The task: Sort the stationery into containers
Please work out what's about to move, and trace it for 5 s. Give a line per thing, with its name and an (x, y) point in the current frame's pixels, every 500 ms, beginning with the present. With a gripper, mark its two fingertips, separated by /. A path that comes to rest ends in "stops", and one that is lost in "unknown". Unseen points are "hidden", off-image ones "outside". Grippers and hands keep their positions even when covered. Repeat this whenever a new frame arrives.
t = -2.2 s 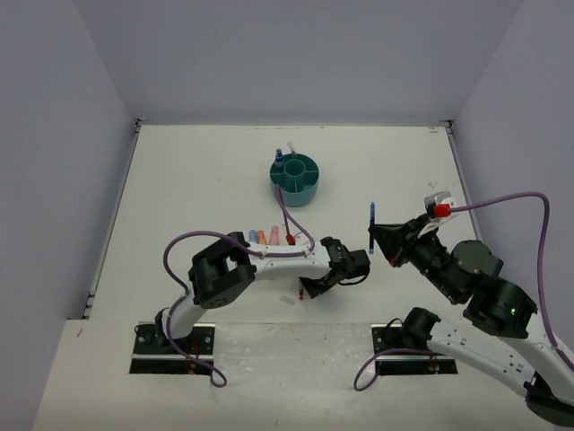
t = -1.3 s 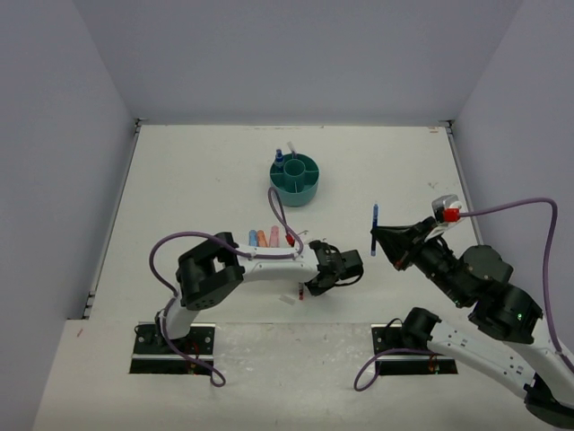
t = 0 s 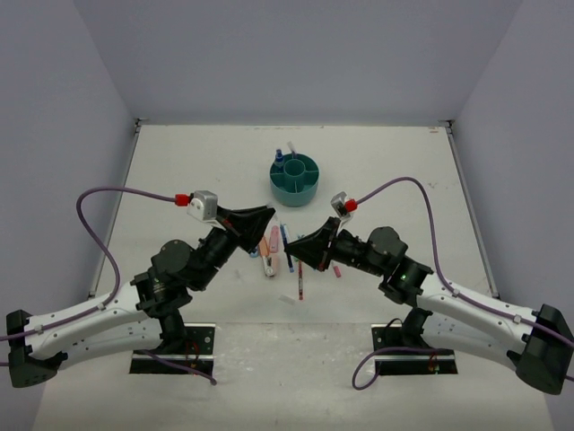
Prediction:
dark blue pen: (287, 248) (284, 247) (284, 244) (284, 244) (284, 243) (285, 239) (285, 233) (283, 227) (283, 225) (283, 226) (287, 231)
clear pen cap: (271, 208) (275, 208) (274, 208) (273, 207) (273, 207) (276, 206) (274, 202) (270, 196) (273, 195) (275, 198) (282, 205)
robot's left gripper: (270, 206)/(272, 207) (275, 206)/(277, 207) (273, 206)/(275, 207) (270, 204)/(272, 205) (272, 204)/(274, 205) (276, 205)/(278, 206) (276, 198)/(278, 198) (271, 196)/(273, 197) (279, 203)/(281, 204) (284, 212)/(285, 212) (289, 213)/(293, 219)
robot's right gripper: (285, 247)/(286, 246) (283, 246)/(284, 245) (283, 243)/(284, 241) (283, 244)/(284, 243) (283, 242)/(284, 241) (285, 237)/(286, 235) (286, 229)/(287, 227) (282, 226)/(283, 224) (282, 222)/(283, 220) (278, 226)/(279, 223) (276, 229)/(276, 228)

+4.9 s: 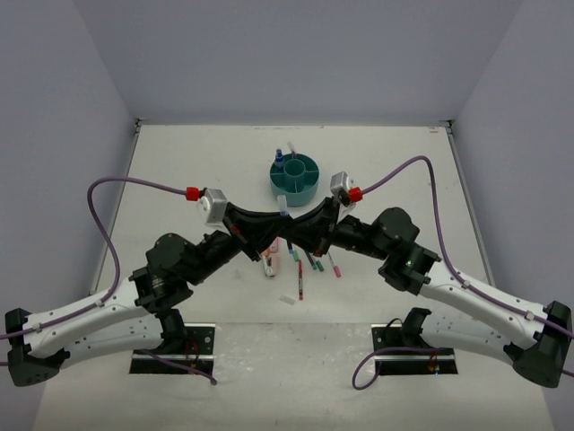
dark blue pen: (287, 231) (288, 233) (289, 243) (290, 247) (289, 244) (285, 236) (285, 236) (289, 241) stops
clear pen cap: (283, 205) (282, 208) (282, 222) (283, 228) (281, 224) (276, 215) (276, 214) (282, 219) stops
robot's left gripper: (290, 216)/(290, 216) (278, 207)/(291, 227) (276, 202)/(283, 215) (288, 211)/(289, 212) (290, 208)/(290, 209) (282, 194)/(283, 195) (278, 199)/(279, 200) (285, 215)/(295, 229) (273, 214)/(282, 233) (291, 220)/(293, 223) (299, 222)/(300, 223)
robot's right gripper: (276, 229)/(276, 227) (277, 232)/(278, 230) (277, 243)/(277, 242) (279, 247)/(279, 245) (280, 243)/(281, 242) (276, 227)/(276, 225) (272, 236)/(273, 235) (278, 240)/(278, 238) (277, 246)/(277, 244) (277, 250)/(277, 248) (281, 243)/(281, 241)

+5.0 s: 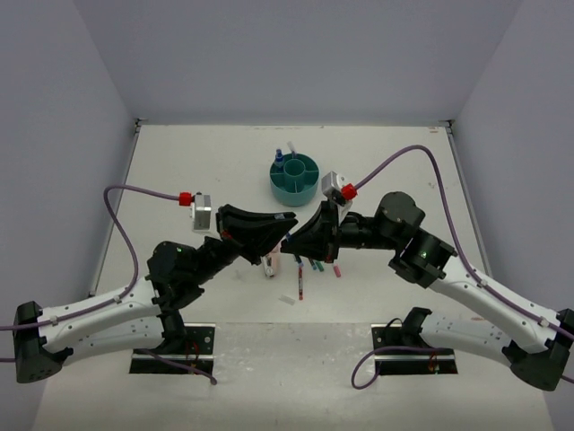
dark blue pen: (291, 244) (291, 249) (294, 254) (296, 254) (298, 254) (301, 255) (301, 254) (301, 241) (305, 197) (322, 129) (312, 139)
clear pen cap: (282, 222) (285, 228) (289, 236) (292, 236) (295, 235) (299, 236) (300, 235) (301, 222) (307, 174) (325, 110) (310, 120)
robot's left gripper: (299, 222)/(300, 223) (298, 223)/(300, 225) (287, 204)/(296, 218) (297, 221)/(303, 234) (303, 232)/(303, 233) (307, 234)/(307, 235) (307, 234)/(308, 234) (301, 222)/(312, 245) (240, 192)/(275, 199) (208, 213)/(243, 220) (215, 217)/(249, 227)
robot's right gripper: (281, 243)/(281, 241) (282, 251)/(283, 250) (284, 255)/(284, 253) (288, 256)/(288, 254) (289, 259)/(289, 250) (288, 262)/(289, 242) (288, 253)/(288, 251) (287, 249)/(287, 247) (299, 183)/(300, 183) (318, 125)/(319, 125) (306, 136)/(308, 135)

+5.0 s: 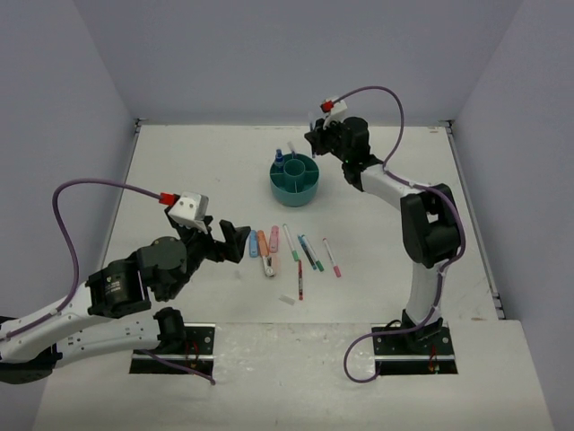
dark blue pen: (312, 139) (305, 144) (305, 147) (305, 150) (300, 163) stops
clear pen cap: (310, 120) (301, 126) (300, 129) (298, 133) (293, 148) stops
robot's left gripper: (214, 217)/(249, 227) (213, 219)/(247, 229) (208, 218)/(242, 229) (205, 218)/(238, 229) (204, 218)/(238, 228) (213, 226)/(250, 228) (186, 219)/(219, 210) (176, 223)/(210, 217) stops
robot's right gripper: (307, 135)/(308, 135) (299, 142)/(301, 141) (300, 149)/(301, 148) (298, 149)/(301, 147) (298, 150)/(303, 145) (318, 146)/(328, 143) (310, 245)/(314, 243) (301, 247)/(305, 246) (304, 248)/(307, 246) stops

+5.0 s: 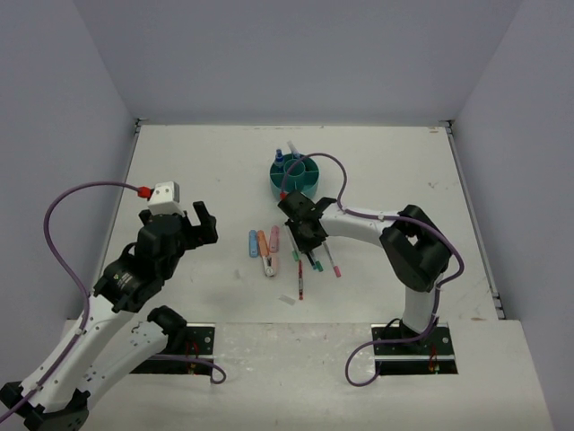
teal-blue pen: (307, 252) (324, 240) (336, 234) (334, 237) (347, 231) stops
robot's left gripper: (180, 223)/(214, 219) (202, 220)/(236, 220) (217, 262)/(249, 261) (238, 280)/(264, 280) (285, 283)/(314, 297) (283, 295)/(294, 328) (285, 284)/(288, 308) (284, 289)/(285, 306) (284, 287)/(285, 303) (288, 289)/(289, 299) (293, 294)/(293, 294)
robot's right gripper: (306, 250)/(308, 249) (312, 224)/(313, 224) (336, 231)/(337, 230) (333, 236)/(333, 236) (347, 229)/(348, 228) stops

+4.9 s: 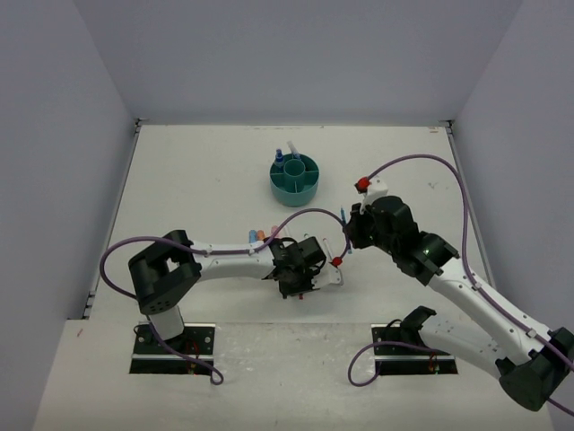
teal-blue pen: (346, 230) (346, 229) (330, 236) (291, 257) (286, 250) (285, 241) (287, 238) (289, 234) (290, 229) (291, 221) (292, 223)
clear pen cap: hidden hidden hidden (266, 202) (272, 203) (279, 206) (282, 205) (285, 203) (287, 199) stops
robot's left gripper: (293, 294)/(293, 294) (286, 271)/(286, 271) (280, 217)/(280, 217) (266, 200)/(266, 200) (272, 200)/(272, 200) (280, 204)/(280, 204) (282, 205)/(282, 205) (286, 204)/(287, 204) (288, 201)/(289, 201) (291, 208)/(295, 210) (294, 212)/(296, 213)
robot's right gripper: (346, 228)/(346, 227) (348, 225)/(349, 225) (328, 237)/(329, 236) (288, 256)/(289, 255) (285, 244)/(285, 244) (284, 239)/(284, 239) (286, 235)/(286, 235) (289, 231)/(290, 231) (291, 224)/(291, 224) stops

